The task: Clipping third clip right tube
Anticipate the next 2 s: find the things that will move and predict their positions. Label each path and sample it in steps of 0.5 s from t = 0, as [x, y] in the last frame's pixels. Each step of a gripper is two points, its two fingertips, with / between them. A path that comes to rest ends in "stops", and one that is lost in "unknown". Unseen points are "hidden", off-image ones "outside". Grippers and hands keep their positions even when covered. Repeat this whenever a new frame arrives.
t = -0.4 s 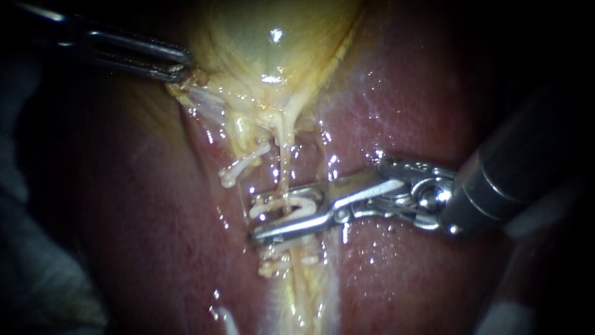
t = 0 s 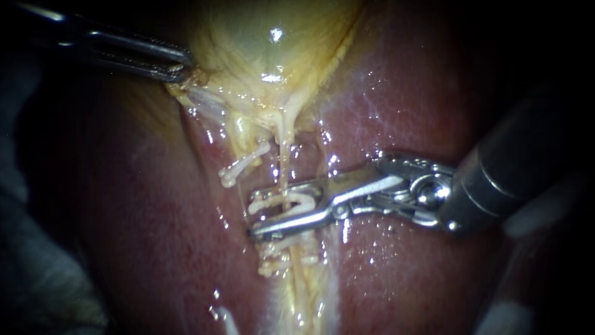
white surgical clip: [280, 207] [274, 176] [273, 154] stops
right gripper: [252, 195]/[250, 232] [243, 163]/[244, 200] [243, 140]/[238, 174] [240, 137]/[234, 171] [238, 147]/[234, 163]

